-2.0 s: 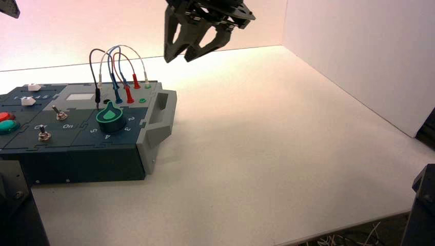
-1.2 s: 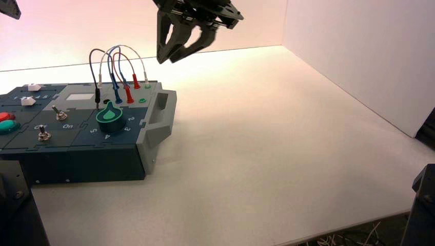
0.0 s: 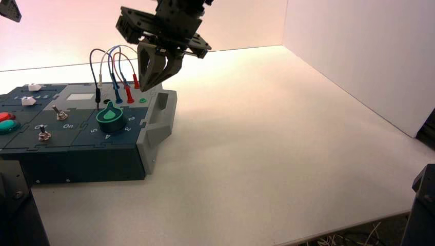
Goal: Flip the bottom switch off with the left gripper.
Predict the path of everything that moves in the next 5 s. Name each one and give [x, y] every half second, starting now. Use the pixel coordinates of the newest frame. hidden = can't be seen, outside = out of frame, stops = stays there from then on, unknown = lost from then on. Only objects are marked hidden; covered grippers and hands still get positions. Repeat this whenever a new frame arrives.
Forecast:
control box with knob and wires: [79, 129] [79, 129] [79, 129] [79, 129] [78, 129] [80, 127] [83, 124] [85, 123] stops
metal toggle switch: [44, 135] [44, 135] [44, 135] [44, 135] [44, 134] [48, 131] [58, 127] [61, 126] [64, 126] stops
robot's left gripper: outside outside outside outside outside outside outside outside outside [8, 14] [10, 49]
robot's right gripper: [146, 80] [147, 86] [160, 77] [161, 89] [159, 93] [162, 86] [172, 76] stops

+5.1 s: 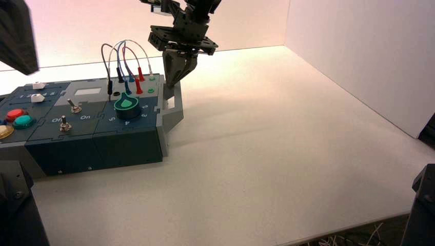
robot's left gripper: [22, 57] [42, 79] [56, 87] [65, 99] [72, 107] [69, 116] [43, 97] [43, 96] [47, 65] [25, 22] [20, 19]
robot's right gripper: [174, 77] [174, 78] [174, 78] [174, 78] [175, 78] [174, 80] [174, 80] [174, 79] [174, 73] [183, 39] [189, 23]

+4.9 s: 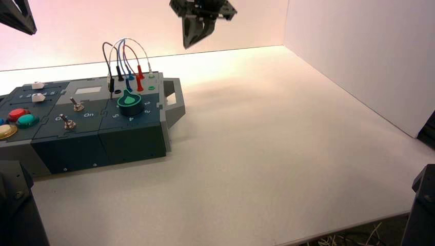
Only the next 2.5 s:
robot's right gripper: [188, 35] [196, 13] [200, 4] [201, 2] outside unknown

